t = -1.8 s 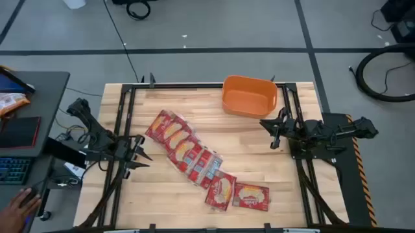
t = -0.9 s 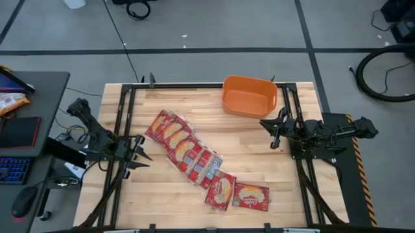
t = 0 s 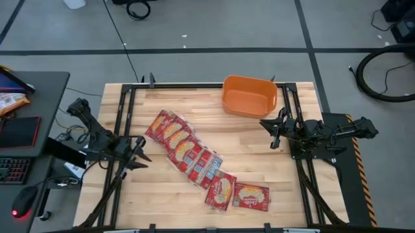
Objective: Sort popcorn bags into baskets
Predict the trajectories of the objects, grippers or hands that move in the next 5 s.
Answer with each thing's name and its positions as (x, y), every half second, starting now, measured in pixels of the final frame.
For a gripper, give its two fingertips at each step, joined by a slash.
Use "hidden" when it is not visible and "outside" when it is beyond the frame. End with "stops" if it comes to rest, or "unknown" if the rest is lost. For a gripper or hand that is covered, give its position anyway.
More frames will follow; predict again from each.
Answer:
robot's left gripper: (151, 162)/(148, 167) (152, 163)/(149, 167) (160, 157)/(158, 162) (170, 153)/(170, 157) (178, 148)/(179, 152) (180, 147)/(181, 150) (190, 153)/(189, 158) (187, 163)/(182, 172) (185, 168)/(181, 174) (187, 167)/(182, 171) (184, 168)/(183, 168)
robot's right gripper: (259, 122)/(260, 120) (259, 122)/(260, 120) (259, 122)/(260, 120) (259, 122)/(260, 120) (261, 120)/(261, 118) (266, 117)/(266, 115) (255, 124)/(256, 122) (246, 128)/(246, 126) (236, 129)/(237, 128) stops

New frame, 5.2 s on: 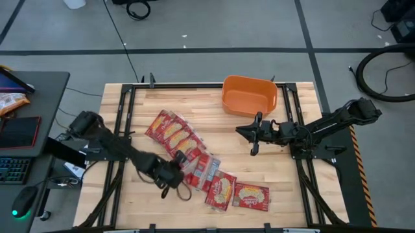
orange plastic basket: (250, 96) (250, 96) (250, 96) (250, 96) (250, 96) (250, 96) (250, 96) (245, 96) (239, 95) stops
red popcorn bag: (198, 166) (205, 145) (222, 126) (239, 107) (252, 93) (247, 97) (242, 101) (236, 101) (230, 100) stops
robot's left gripper: (181, 169)/(181, 169) (200, 134)/(200, 134) (222, 104)/(222, 104) (241, 91)/(241, 92) (241, 94)/(241, 94) (238, 91)/(240, 95) (229, 90)/(231, 95) (221, 97)/(222, 103) (217, 93)/(217, 99) (224, 95)/(224, 101) (203, 134)/(202, 139)
robot's right gripper: (236, 130)/(236, 128) (236, 130)/(236, 128) (247, 120)/(248, 119) (250, 117)/(251, 116) stops

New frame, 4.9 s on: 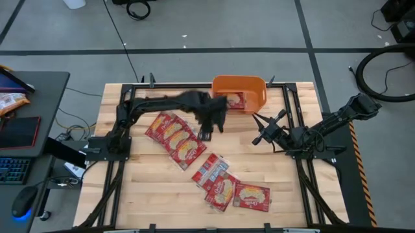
red popcorn bag: (172, 131) (172, 131) (172, 131) (172, 131) (175, 134) (179, 131) (195, 118) (222, 107) (239, 94) (237, 91) (235, 100)
red popcorn bag: (188, 151) (188, 151) (188, 151) (188, 151) (193, 155) stops
red popcorn bag: (179, 139) (179, 139) (179, 139) (179, 139) (184, 143) stops
robot's left gripper: (212, 127)/(211, 133) (181, 145)/(180, 150) (169, 129)/(171, 133) (166, 127)/(169, 130) (171, 130)/(173, 133) (177, 128)/(177, 128) (189, 114)/(189, 114) (215, 105)/(215, 106) (231, 91)/(231, 91) (227, 88)/(227, 88) (227, 85)/(227, 89)

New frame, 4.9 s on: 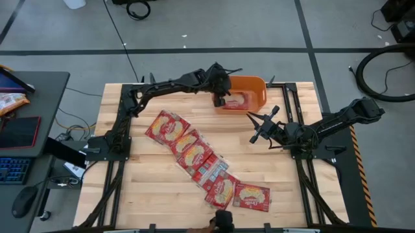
red popcorn bag: (195, 157) (195, 157) (195, 157) (195, 157) (195, 157) (195, 157) (196, 158) (199, 160) (210, 142) (228, 108) (236, 95)
robot's left gripper: (228, 88)/(228, 91) (220, 112)/(219, 116) (197, 142)/(196, 146) (183, 145)/(184, 148) (186, 145)/(186, 149) (188, 147)/(190, 153) (189, 153)/(191, 158) (194, 155)/(195, 157) (202, 139)/(202, 139) (222, 106)/(222, 106) (228, 90)/(228, 90)

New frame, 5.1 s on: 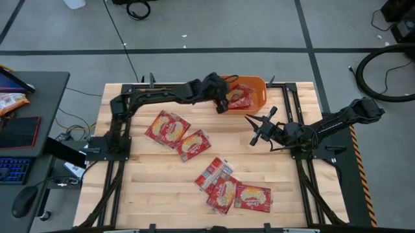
robot's left gripper: (229, 92)/(229, 92) (232, 98)/(232, 99) (221, 116)/(221, 122) (201, 139)/(200, 145) (196, 146)/(195, 151) (184, 138)/(184, 144) (172, 132)/(174, 137) (168, 125)/(170, 128) (165, 122)/(170, 126) (167, 122)/(171, 126) (170, 129)/(173, 131)

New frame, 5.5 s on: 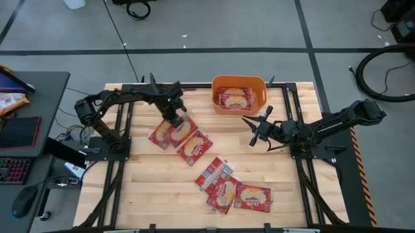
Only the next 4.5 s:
red popcorn bag: (181, 131) (209, 104) (224, 93) (231, 96) (235, 100) stops
robot's left gripper: (176, 124)/(176, 124) (200, 103)/(201, 104) (222, 86)/(222, 86) (226, 89)/(226, 89) (227, 94)/(228, 100) (202, 121)/(203, 126) (178, 129)/(180, 134) (175, 132)/(177, 137) (166, 135)/(169, 140) (166, 137)/(166, 138)

